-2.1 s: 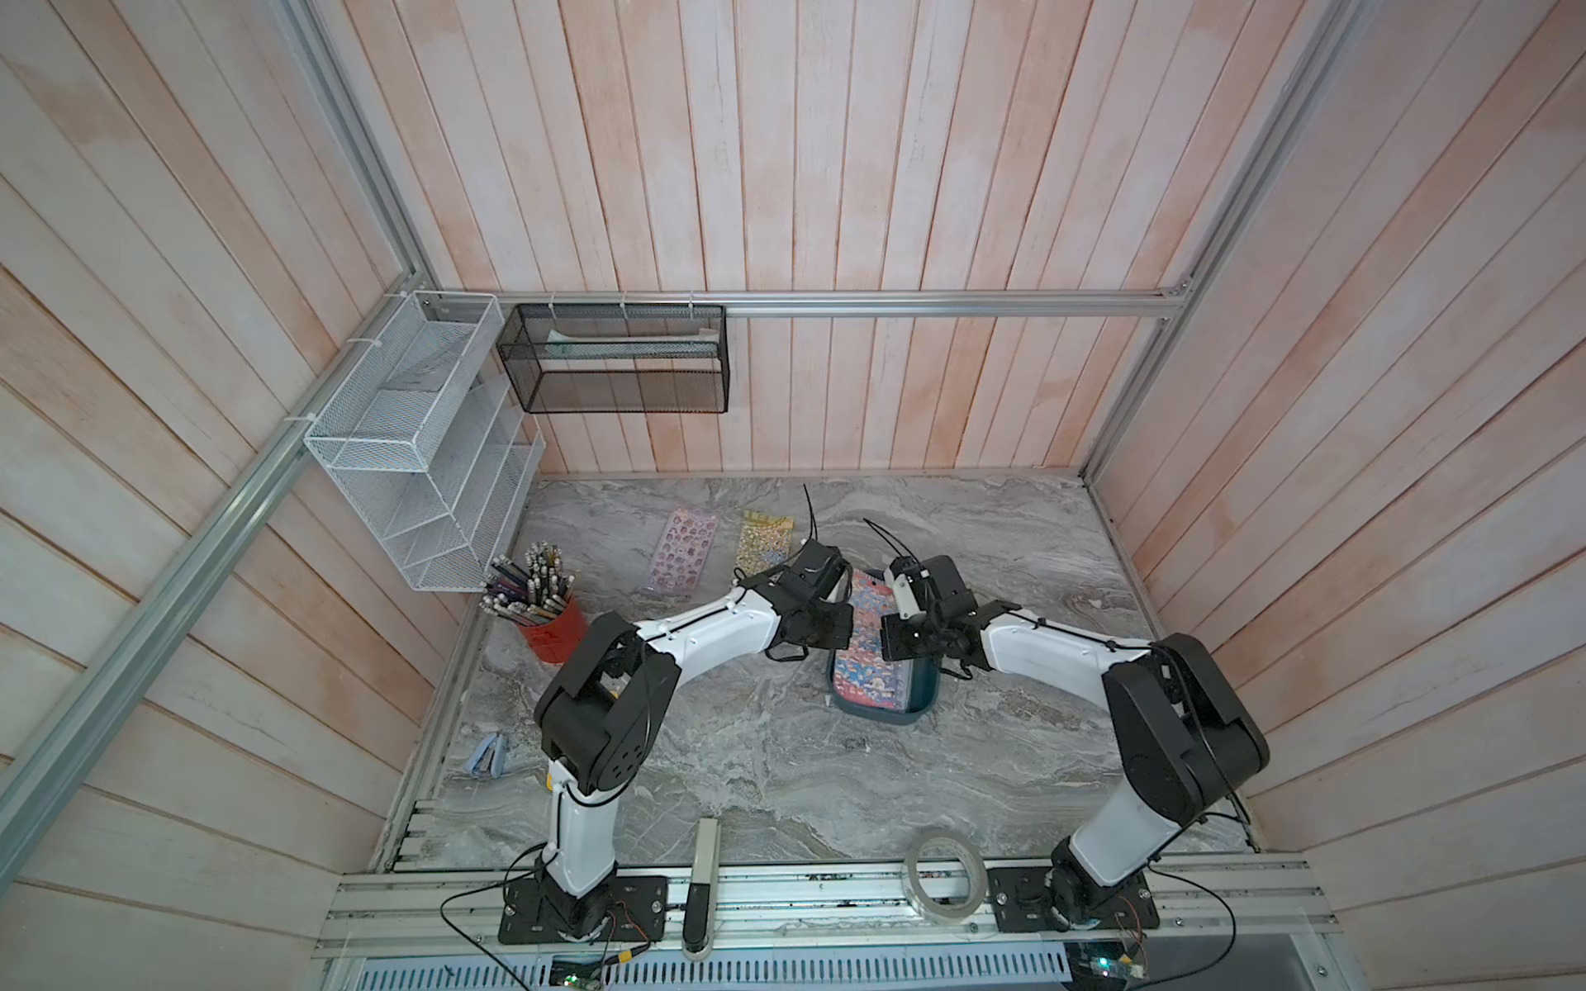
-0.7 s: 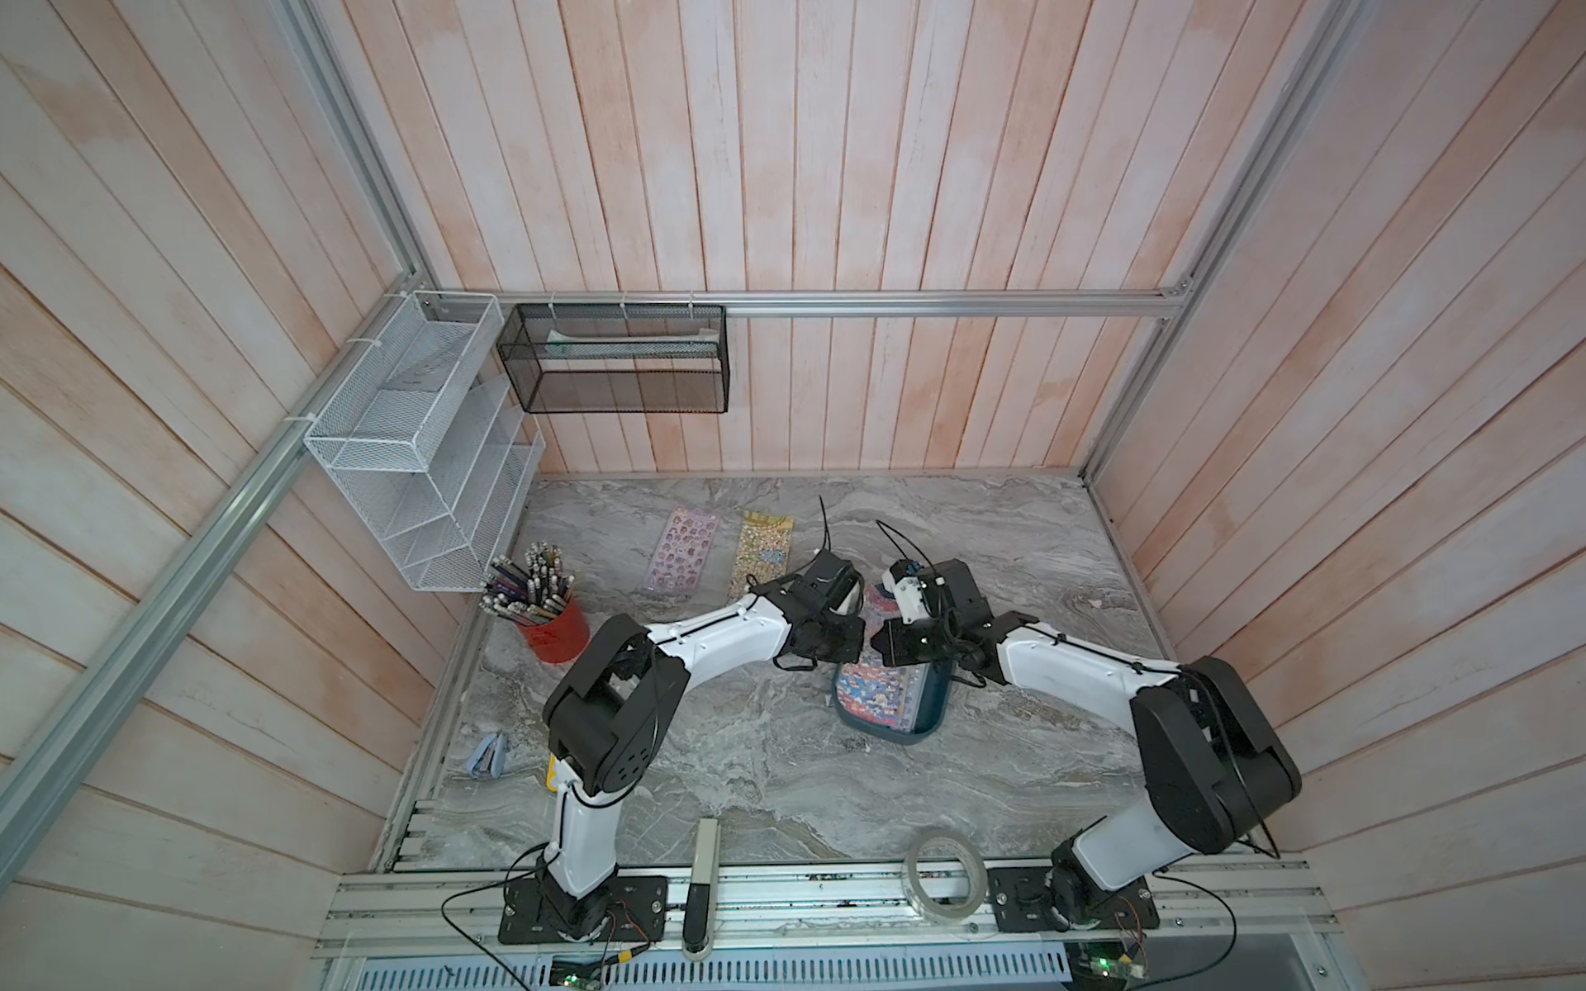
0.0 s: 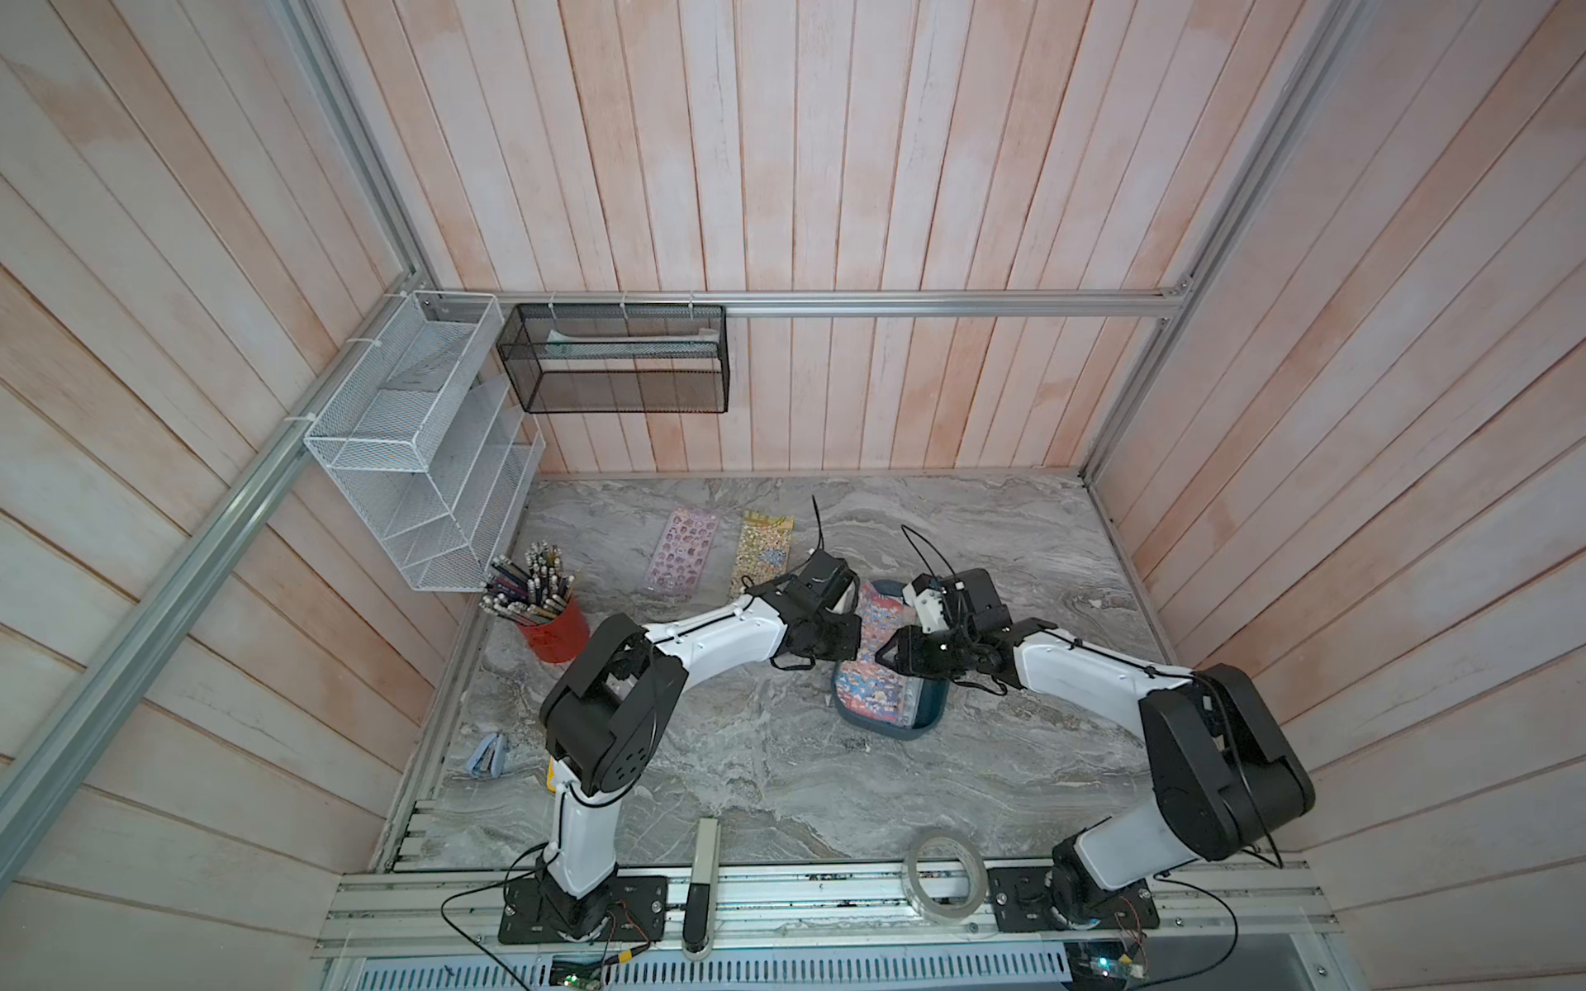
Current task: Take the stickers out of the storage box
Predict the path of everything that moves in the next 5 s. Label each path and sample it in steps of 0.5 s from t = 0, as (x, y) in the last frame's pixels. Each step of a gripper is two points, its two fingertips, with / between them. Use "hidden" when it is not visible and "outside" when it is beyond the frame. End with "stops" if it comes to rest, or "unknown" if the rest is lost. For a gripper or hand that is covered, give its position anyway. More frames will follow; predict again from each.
teal storage box: (892, 659) (890, 657) (871, 665) (852, 673) (845, 674) stops
red and blue sticker sheet: (882, 654) (880, 654) (861, 665) (843, 675) (834, 675) (827, 674) (825, 673) (825, 668) (816, 652) (819, 580) (832, 549)
robot's left gripper: (849, 645)/(852, 646) (845, 646)/(847, 646) (832, 655)/(835, 655) (804, 671)/(807, 671) (790, 674)/(793, 673) (778, 666)/(793, 662) (785, 662)/(787, 662) (787, 659)/(789, 659) (773, 645)/(796, 638) (766, 599)/(803, 594) (798, 557)/(826, 559)
robot's right gripper: (877, 658)/(894, 661) (875, 655)/(895, 660) (866, 663)/(884, 667) (844, 676)/(855, 679) (832, 677)/(832, 677) (831, 678)/(831, 679) (829, 678)/(834, 679) (828, 676)/(828, 676) (829, 658)/(829, 658) (841, 588)/(841, 588) (849, 565)/(850, 565)

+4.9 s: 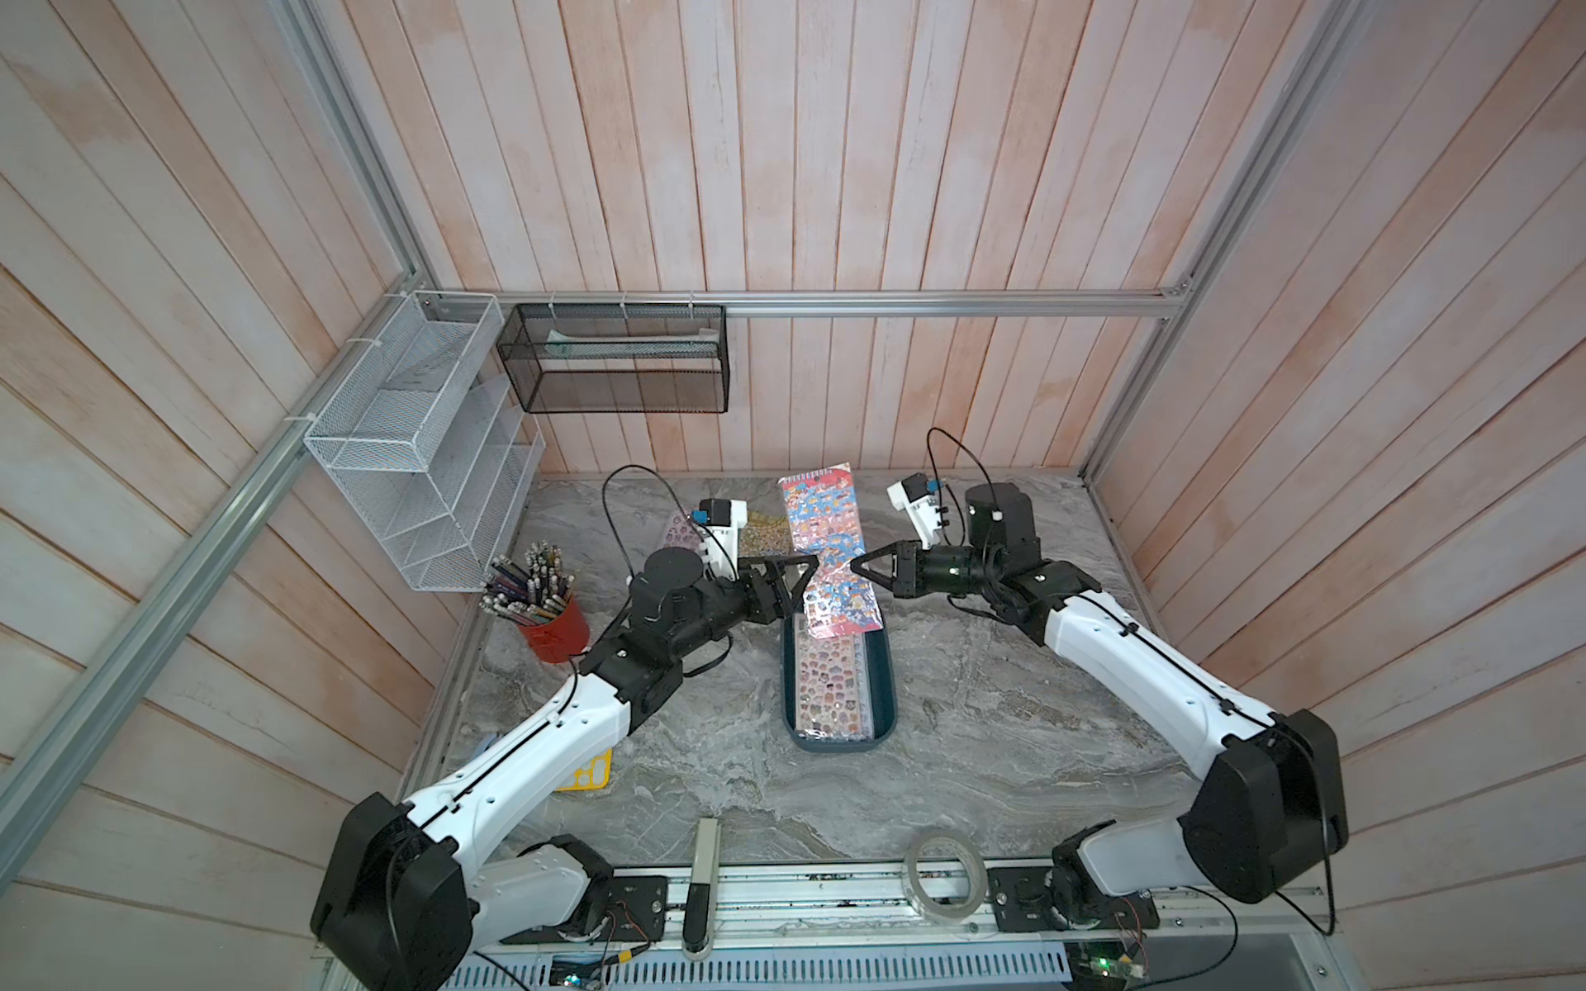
teal storage box: (838, 671) (838, 671) (838, 671) (838, 671) (838, 671) (838, 674) (827, 708) (820, 728) stops
red and blue sticker sheet: (830, 552) (838, 538) (844, 527) (850, 514) (851, 509) (844, 524) (833, 566) (829, 565) (833, 572) (835, 560) (833, 555)
peach sticker sheet: (833, 676) (833, 676) (833, 676) (833, 676) (833, 676) (833, 679) (822, 713) (815, 733) stops
robot's left gripper: (782, 559)/(815, 561) (811, 549)/(836, 552) (814, 542)/(826, 542) (839, 520)/(839, 520) (801, 515)/(822, 509) (789, 561)/(811, 554) (801, 613)/(821, 608) (792, 630)/(812, 627) (766, 587)/(787, 581) (761, 602)/(781, 595) (761, 601)/(781, 594)
robot's right gripper: (852, 565)/(853, 565) (859, 551)/(859, 551) (865, 543)/(866, 542) (868, 531)/(868, 531) (867, 521)/(867, 522) (858, 539)/(859, 539) (834, 601)/(835, 601) (842, 589)/(842, 589) (842, 582)/(842, 582) (845, 570)/(846, 571) (852, 560)/(870, 563)

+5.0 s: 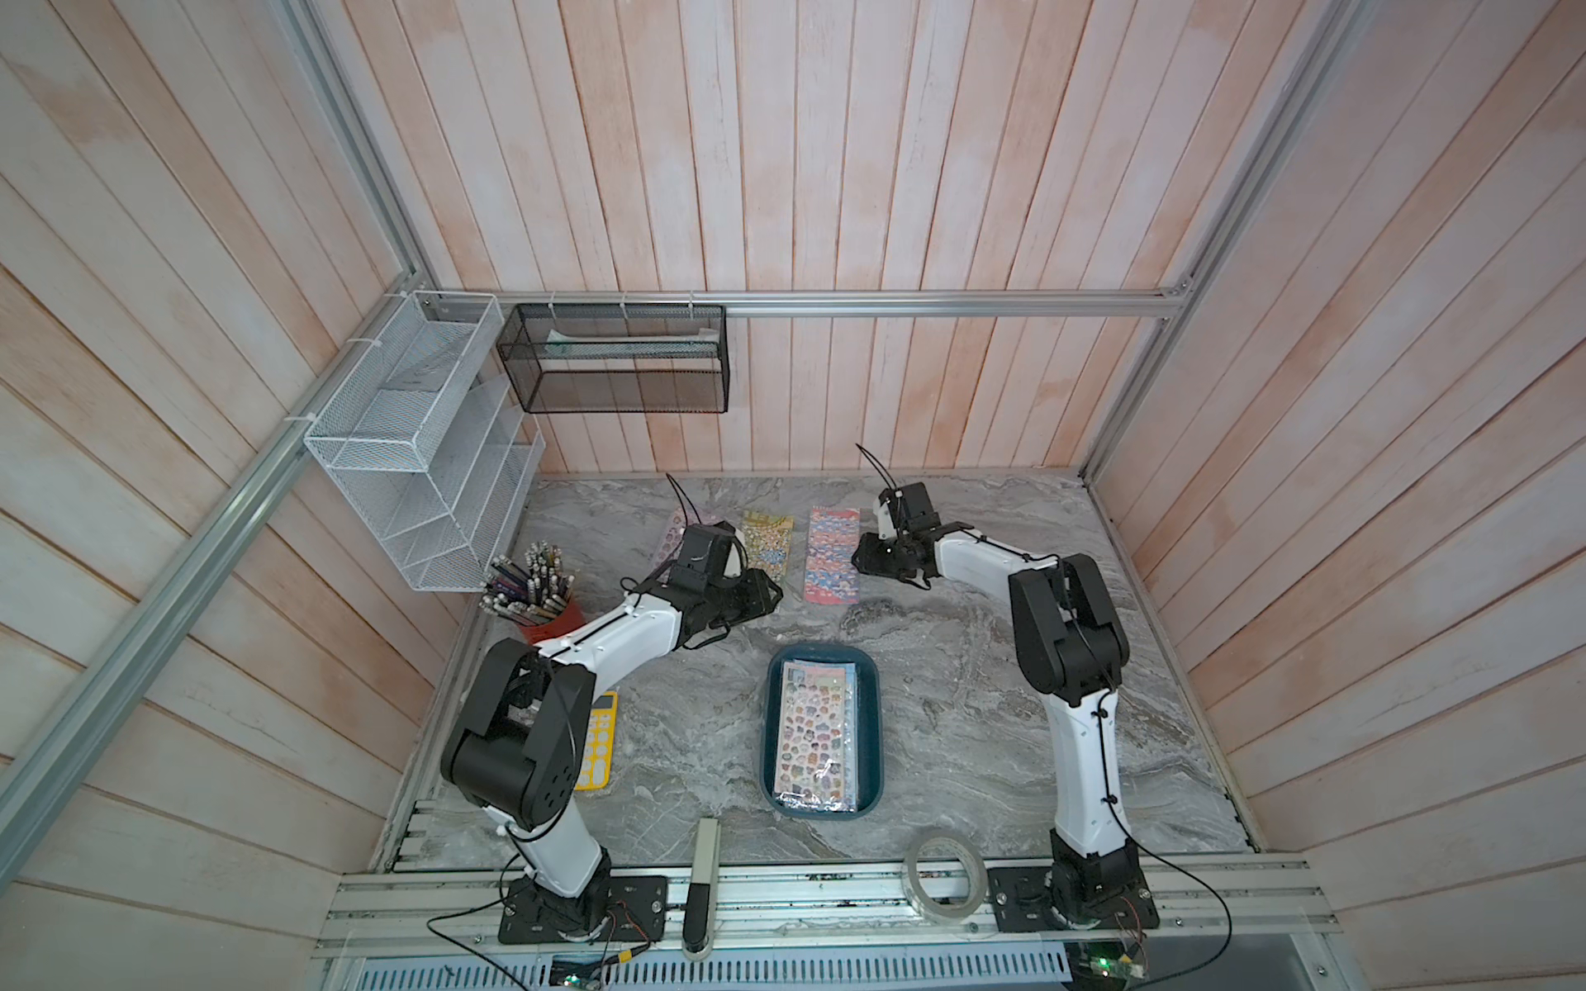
peach sticker sheet: (815, 733) (815, 733) (815, 733) (815, 733) (810, 736) (800, 736) (794, 734) (785, 721) (780, 659) (816, 597) (842, 588)
robot's left gripper: (761, 601)/(781, 594) (746, 600)/(767, 593) (741, 623)/(764, 618) (760, 696)/(787, 694) (759, 715)/(786, 712) (771, 721)/(797, 718) (742, 676)/(773, 669) (764, 678)/(765, 678) (759, 601)/(759, 601) (800, 548)/(800, 548) (829, 537)/(830, 537)
robot's right gripper: (852, 560)/(870, 563) (898, 535)/(918, 535) (890, 598)/(911, 592) (842, 701)/(849, 697) (825, 708)/(830, 706) (799, 708)/(803, 707) (795, 711)/(799, 710) (797, 712)/(801, 711) (820, 669)/(825, 667) (859, 592)/(884, 581) (870, 580)/(887, 566)

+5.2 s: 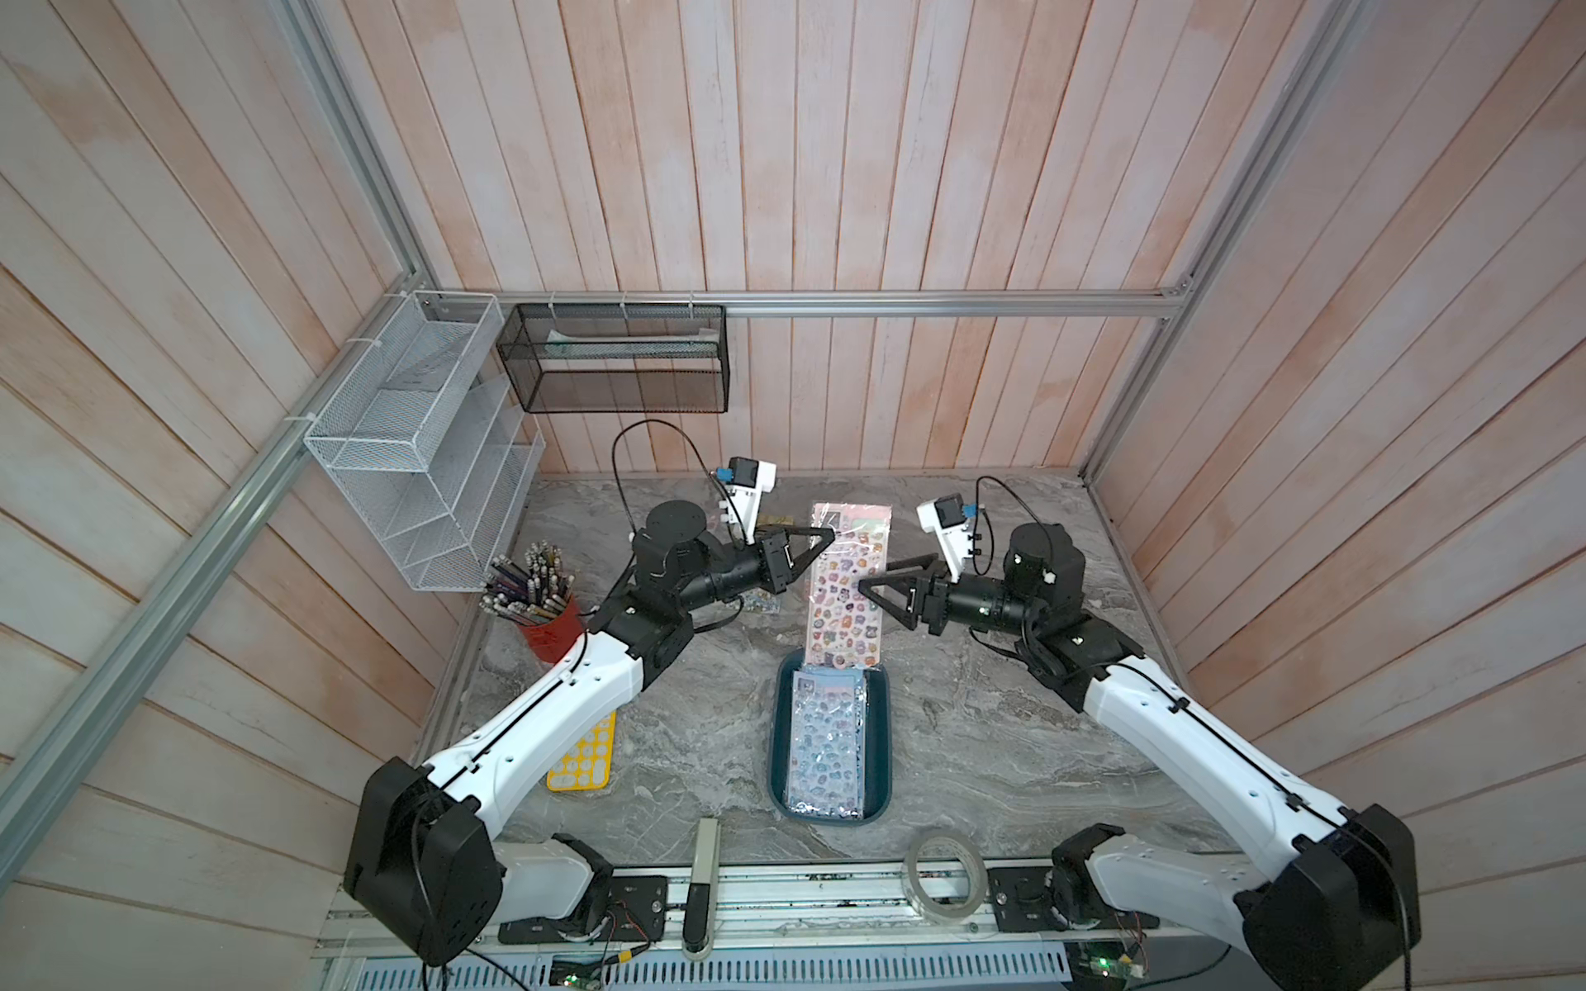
peach sticker sheet: (848, 585) (833, 575) (862, 550) (905, 542) (912, 558) stops
pale blue sticker sheet: (825, 741) (825, 741) (825, 741) (825, 741) (825, 741) (825, 741) (825, 741) (825, 741) (812, 739) (794, 736) (790, 736)
robot's left gripper: (831, 535)/(831, 535) (804, 535)/(821, 535) (746, 545)/(782, 546) (745, 564)/(781, 562) (747, 586)/(784, 582) (755, 593)/(789, 587) (744, 608)/(780, 603) (755, 680)/(786, 677) (775, 688)/(793, 685) (763, 688)/(796, 680) (774, 688)/(774, 688)
robot's right gripper: (861, 584)/(874, 572) (856, 577)/(856, 577) (874, 552)/(875, 551) (928, 528)/(929, 528) (926, 553)/(926, 553) (930, 560)/(943, 559) (930, 551)/(956, 547) (855, 683)/(856, 683) (829, 719)/(830, 719) (803, 719)/(804, 719) (804, 720)/(804, 720)

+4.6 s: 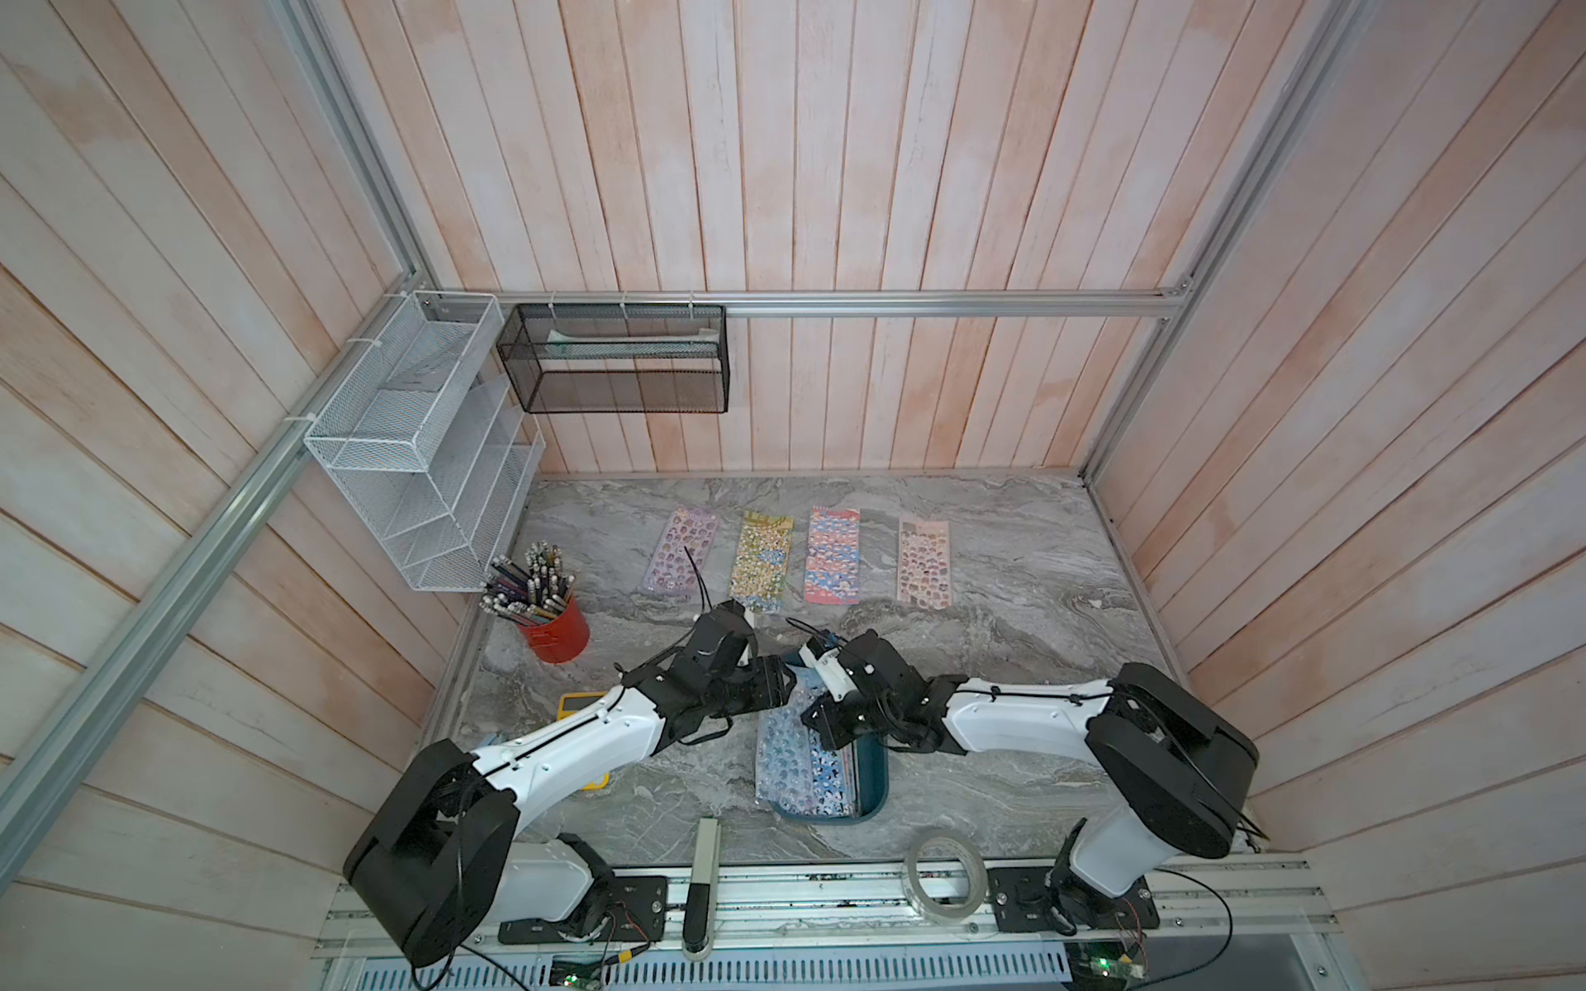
pale blue sticker sheet: (790, 736) (790, 736) (778, 710) (783, 668) (796, 615) (800, 607) (800, 607) (801, 606) (855, 579) (950, 554) (986, 555)
robot's left gripper: (760, 687)/(795, 680) (773, 688)/(774, 687) (748, 649)/(749, 649) (772, 614)/(773, 613) (779, 560)/(780, 559) (783, 554)/(784, 554) (783, 555)/(783, 555) (783, 553)/(784, 553) (750, 558)/(789, 546) (695, 565)/(735, 545) (691, 580)/(726, 558)
robot's right gripper: (804, 719)/(804, 719) (804, 720)/(804, 720) (805, 723)/(815, 718) (807, 693)/(826, 683) (841, 612)/(862, 601) (838, 610)/(850, 597) (829, 613)/(836, 606) (816, 620)/(816, 619) (863, 591)/(863, 591) (964, 550)/(964, 550) (1005, 550)/(1006, 550)

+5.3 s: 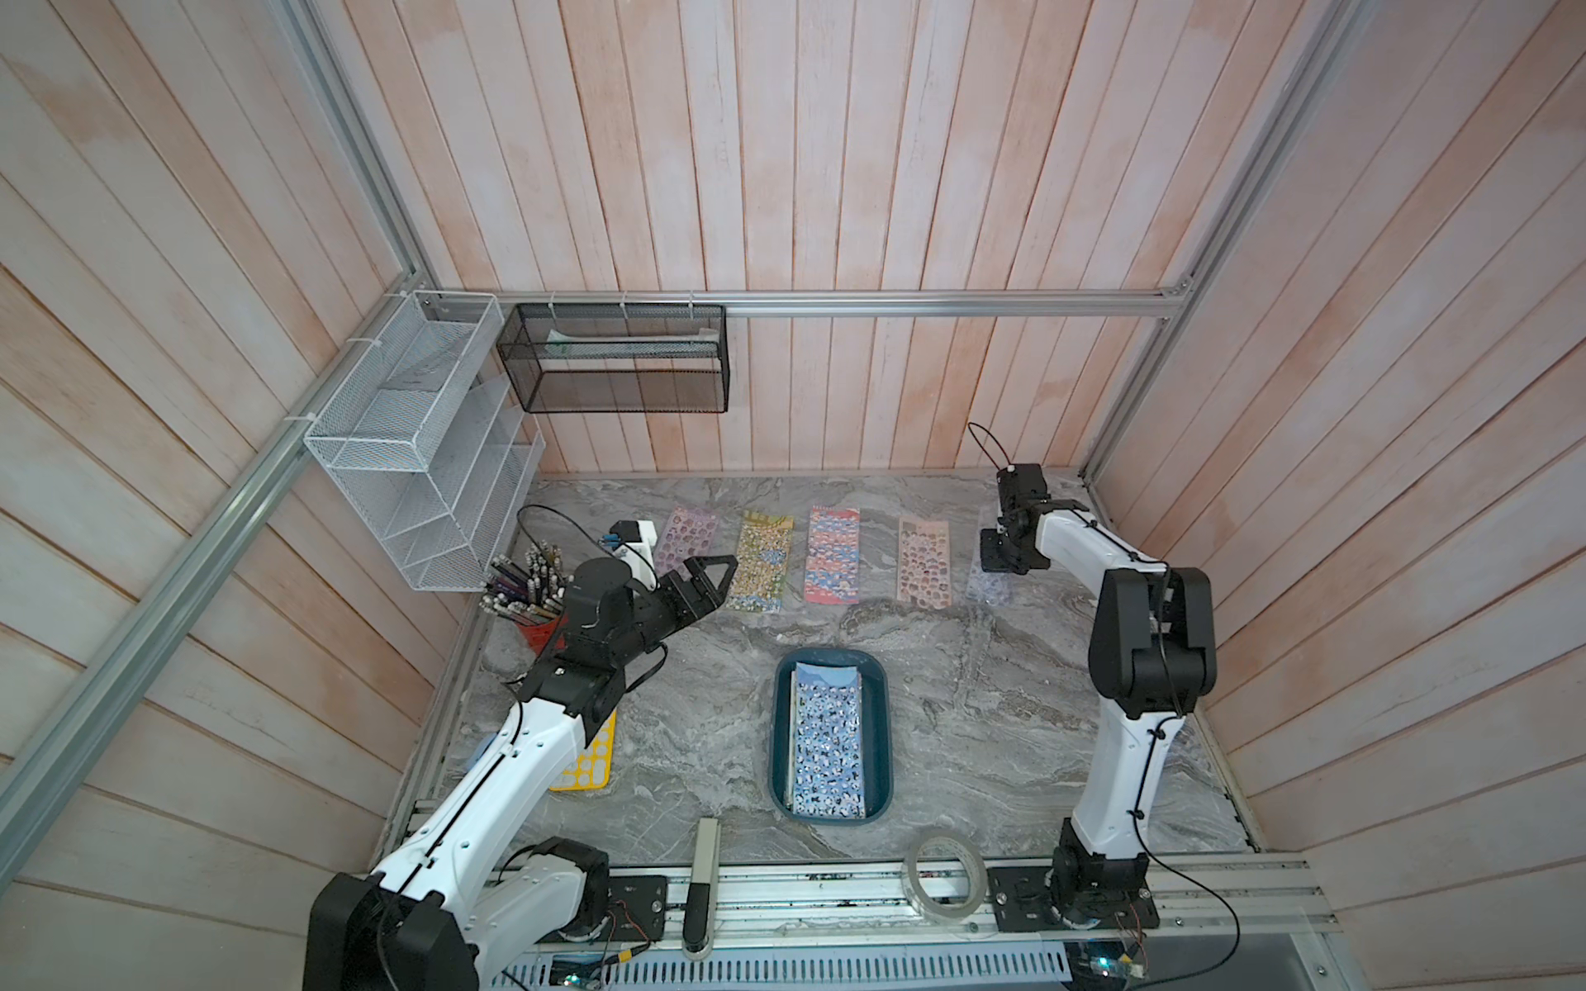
robot's left gripper: (699, 583)/(734, 562) (702, 586)/(736, 564) (709, 594)/(744, 571) (709, 593)/(744, 570) (705, 592)/(741, 570) (726, 647)/(772, 635) (736, 672)/(782, 663) (730, 686)/(774, 677) (743, 689)/(785, 682) (756, 689)/(793, 683) (769, 688)/(792, 684)
robot's right gripper: (1004, 562)/(1004, 562) (1008, 567)/(1009, 567) (1014, 563)/(1017, 563) (1013, 565)/(1033, 562) (1023, 532)/(1051, 531) (880, 548)/(901, 542) (814, 693)/(821, 686) (816, 721)/(816, 721) (834, 735)/(834, 735) (844, 717)/(845, 717) (807, 733)/(807, 733)

